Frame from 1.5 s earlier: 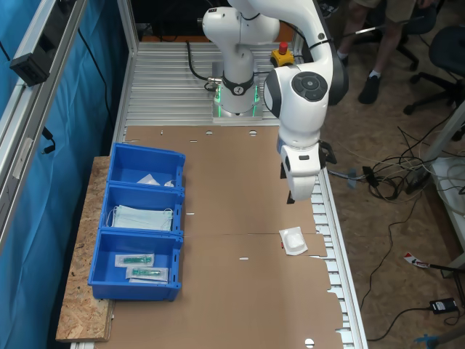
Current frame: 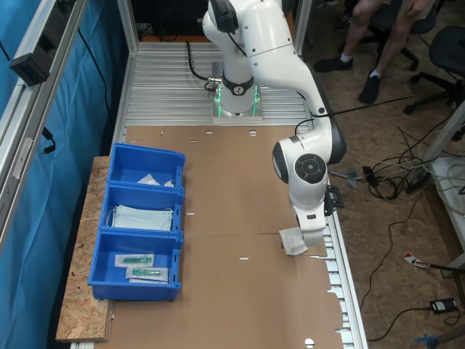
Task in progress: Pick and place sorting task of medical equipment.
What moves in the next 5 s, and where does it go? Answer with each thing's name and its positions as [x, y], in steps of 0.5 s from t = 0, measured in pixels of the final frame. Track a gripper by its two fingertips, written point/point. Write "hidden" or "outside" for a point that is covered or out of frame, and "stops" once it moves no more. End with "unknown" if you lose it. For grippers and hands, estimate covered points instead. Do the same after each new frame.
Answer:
gripper: [305, 237]/[299, 213] [304, 250]/[299, 225] [302, 252]/[297, 228] [298, 254]/[294, 230] [295, 253]/[291, 229] [294, 253]/[291, 229] [294, 251]/[290, 227] [294, 251]/[290, 227] [294, 251]/[290, 227] [293, 248]/[291, 230] [293, 241]/[292, 237]

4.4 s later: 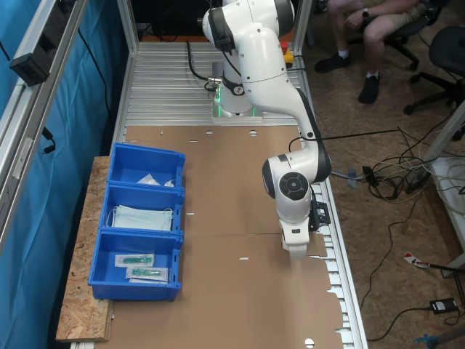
white sealed medical packet: [293, 238] [293, 237] [288, 230] [261, 209] [219, 182] [184, 160] [175, 164] [166, 168] [159, 170] [150, 167] [147, 167]
gripper: [294, 248]/[290, 229] [293, 242]/[292, 236] [290, 236]/[289, 234] [275, 220]/[275, 217] [230, 182]/[230, 180] [174, 157]/[176, 155] [161, 152]/[163, 150] [158, 166]/[160, 164] [155, 170]/[157, 168] [146, 167]/[148, 165] [143, 166]/[145, 164]

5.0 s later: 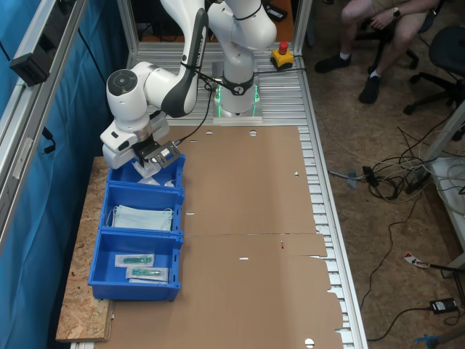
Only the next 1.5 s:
white sealed medical packet: [147, 167] [149, 179] stops
gripper: [143, 166]/[145, 164] [138, 170]/[150, 161] [143, 172]/[162, 156] [181, 163]/[196, 145]

